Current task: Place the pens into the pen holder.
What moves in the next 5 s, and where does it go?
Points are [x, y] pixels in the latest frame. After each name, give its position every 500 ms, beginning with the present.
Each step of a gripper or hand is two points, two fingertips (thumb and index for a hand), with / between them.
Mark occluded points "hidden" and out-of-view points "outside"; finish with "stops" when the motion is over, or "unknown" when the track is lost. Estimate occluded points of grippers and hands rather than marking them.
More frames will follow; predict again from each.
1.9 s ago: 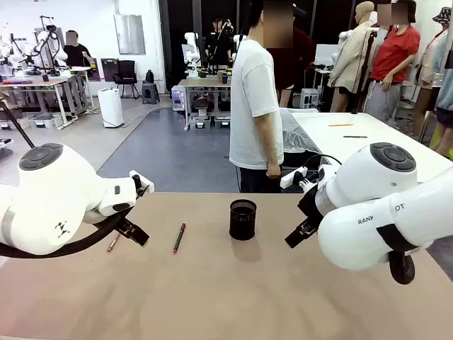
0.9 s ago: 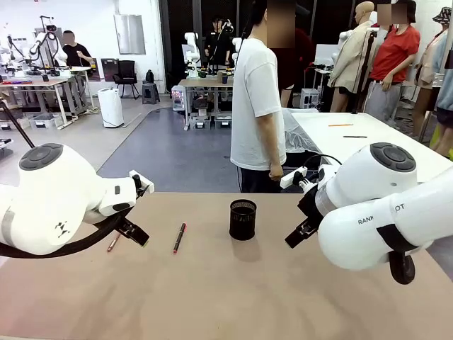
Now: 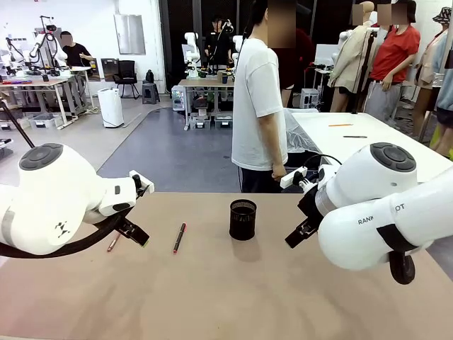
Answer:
orange-yellow pencil: [340, 125] [340, 125] [340, 125] [340, 125] [340, 125] [340, 125] [340, 125] [340, 125] [340, 125] [340, 124] [326, 119]
hand on the left: [285, 177]/[282, 180] [285, 178]/[281, 180] [285, 179]/[281, 182] [285, 179]/[281, 182] [285, 179]/[281, 182] [285, 178]/[281, 181] [285, 178]/[281, 181] [285, 178]/[281, 181] [278, 178]/[274, 181] [279, 176]/[275, 179] [301, 143]/[301, 146]
hand on the right: outside outside outside outside outside outside outside outside [319, 119]/[326, 118] [331, 122]/[337, 121] [321, 119]/[325, 120]
robot's left gripper: [145, 244]/[123, 229] [153, 248]/[132, 232] [147, 221]/[131, 208] [121, 195]/[112, 182] [106, 170]/[100, 156] [105, 154]/[97, 142] [106, 150]/[98, 138] stops
robot's right gripper: [311, 227]/[288, 244] [295, 233]/[273, 250] [294, 219]/[277, 235] [318, 182]/[309, 196] [341, 156]/[337, 171] [353, 138]/[349, 150] [352, 140]/[347, 153] [354, 141]/[349, 153] [353, 141]/[349, 153] [348, 149]/[343, 160] [352, 172]/[338, 183]

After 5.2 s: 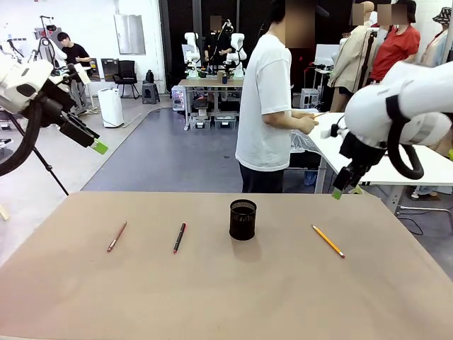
orange-yellow pencil: [316, 116] [312, 120] [318, 123] [322, 126] [320, 128] [319, 120] [319, 114] [319, 115] hidden hidden [306, 112]
hand on the left: [316, 121]/[317, 125] [313, 121]/[315, 125] [318, 124]/[320, 127] [322, 126]/[324, 129] [322, 128]/[325, 133] [320, 120]/[324, 125] [320, 114]/[324, 119] [327, 118]/[331, 123] [350, 130]/[354, 135] [341, 127]/[345, 132] [306, 118]/[309, 122]
hand on the right: [311, 115]/[315, 118] [305, 119]/[309, 122] [312, 121]/[316, 123] [324, 121]/[330, 123] [337, 125]/[343, 127] [326, 117]/[330, 120] [315, 112]/[319, 115] [315, 113]/[319, 115] outside outside [308, 109]/[312, 111]
robot's right gripper: [352, 185]/[335, 195] [353, 214]/[335, 224] [353, 213]/[335, 222] [337, 223]/[319, 231] [327, 226]/[308, 232] [326, 229]/[307, 235] [329, 229]/[309, 236] [329, 231]/[309, 238] [327, 231]/[312, 237] [322, 234]/[317, 236] [317, 238]/[316, 238]

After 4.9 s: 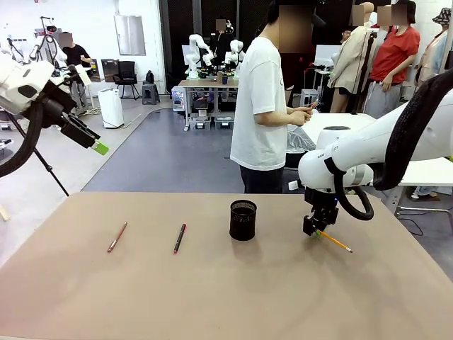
yellow pencil with eraser: [331, 239] [331, 236] [330, 232] [322, 241] [323, 240] [323, 240] [323, 240] [322, 240] [321, 239] [310, 216] [310, 186]
orange-yellow pencil: [306, 111] [305, 114] [304, 117] [296, 120] [268, 129] [267, 135] [266, 141] [275, 143] [284, 144] [276, 148] [262, 148]
rose-gold pen: [307, 112] [299, 140] [292, 168] [292, 123] [259, 130] [241, 137] [222, 144] [226, 167] [231, 190] [237, 207] [239, 212]
black pen with red ends: [309, 110] [308, 113] [306, 116] [294, 123] [268, 130] [267, 136] [266, 142] [275, 144] [285, 146] [276, 149] [263, 148]
hand on the left: [307, 113]/[311, 117] [299, 137]/[300, 141] [291, 161]/[289, 166] [297, 122]/[300, 126] [265, 128]/[268, 132] [240, 131]/[242, 136] [214, 134]/[216, 140] [219, 152]/[219, 158] [224, 171]/[222, 176] [235, 181]/[232, 186] [238, 149]/[236, 155]
hand on the right: [308, 108]/[312, 110] [309, 111]/[312, 114] [311, 113]/[312, 118] [297, 118]/[299, 123] [267, 125]/[268, 132] [265, 132]/[265, 138] [263, 138]/[263, 144] [273, 141]/[274, 147] [282, 144]/[284, 150] [274, 146]/[274, 153] [262, 146]/[257, 154]
robot's right gripper: [319, 237]/[317, 238] [312, 224]/[312, 224] [313, 221]/[313, 221] [315, 232]/[310, 234] [319, 230]/[307, 239] [319, 226]/[305, 237] [318, 228]/[305, 239] [314, 231]/[307, 237] [308, 234]/[307, 235] [297, 207]/[296, 208] [303, 170]/[303, 170]

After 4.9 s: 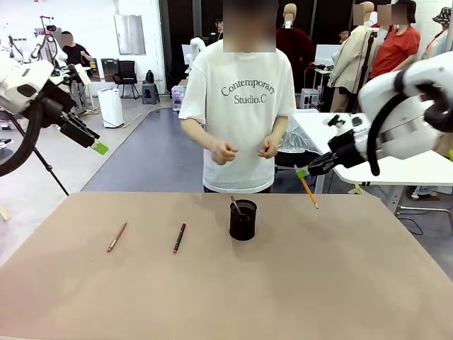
yellow pencil with eraser: [306, 187] [322, 184] [320, 181] [319, 168] [321, 161] stops
orange-yellow pencil: [267, 148] [245, 146] [238, 158] [234, 195] [236, 202] [237, 202] [236, 203] [235, 204] stops
black pen with red ends: [267, 149] [250, 147] [271, 157] [280, 151] [271, 152] [259, 152] [250, 163] [246, 191] [243, 212] stops
hand on the left: [236, 149]/[234, 156] [245, 145]/[247, 149] [231, 146]/[233, 151] [228, 178]/[227, 185] [232, 180]/[224, 186] [240, 158]/[236, 163] [245, 146]/[246, 149] [245, 147]/[251, 148] [243, 152]/[252, 151] [232, 169]/[235, 172] [221, 186]/[217, 192]
hand on the right: [265, 146]/[260, 154] [248, 144]/[245, 154] [267, 151]/[266, 159] [277, 150]/[278, 156] [271, 148]/[271, 156] [266, 149]/[272, 161] [267, 156]/[275, 168] [277, 170]/[283, 179] [285, 181]/[289, 188] outside outside
robot's right gripper: [299, 174]/[298, 175] [316, 171]/[316, 172] [313, 171]/[313, 171] [319, 153]/[319, 154] [320, 146]/[321, 148] stops

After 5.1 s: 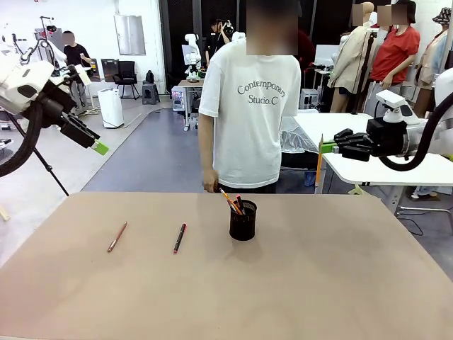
yellow pencil with eraser: [319, 162] [290, 177] [269, 180] [259, 179] [251, 185] [245, 204] [242, 212] stops
hand on the left: [217, 186]/[213, 192] [204, 185]/[201, 191] [195, 186]/[190, 192] [192, 186]/[188, 192] [196, 186]/[192, 192] [202, 187]/[197, 192] [206, 187]/[202, 192] [209, 188]/[205, 193] stops
hand on the right: outside [272, 182]/[273, 188] [273, 185]/[277, 191] [279, 182]/[284, 188] [269, 179]/[272, 186] [272, 184]/[274, 190] [273, 187]/[275, 192] [276, 188]/[278, 193] stops
robot's right gripper: [318, 149]/[319, 150] [286, 169]/[287, 170] [268, 166]/[269, 168] [259, 167]/[259, 168] [252, 171]/[253, 173] [251, 169]/[255, 177] [264, 158]/[273, 169] [285, 148]/[293, 159] [312, 136]/[317, 149] [312, 138]/[318, 151] [338, 144]/[344, 156]

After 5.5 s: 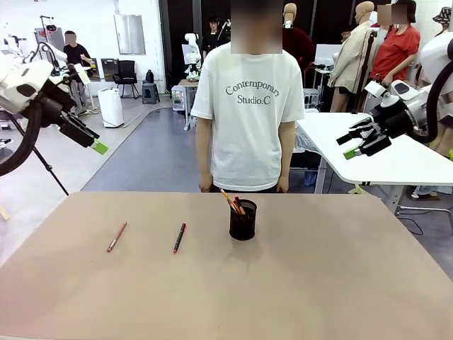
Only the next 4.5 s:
robot's left gripper: [105, 151]/[98, 138] [105, 151]/[98, 138] [112, 157]/[99, 145] [141, 180]/[118, 174] [149, 191]/[124, 186] [156, 201]/[131, 195] [185, 222]/[159, 217] [197, 226]/[171, 222] [196, 230]/[170, 226] [195, 234]/[169, 230]

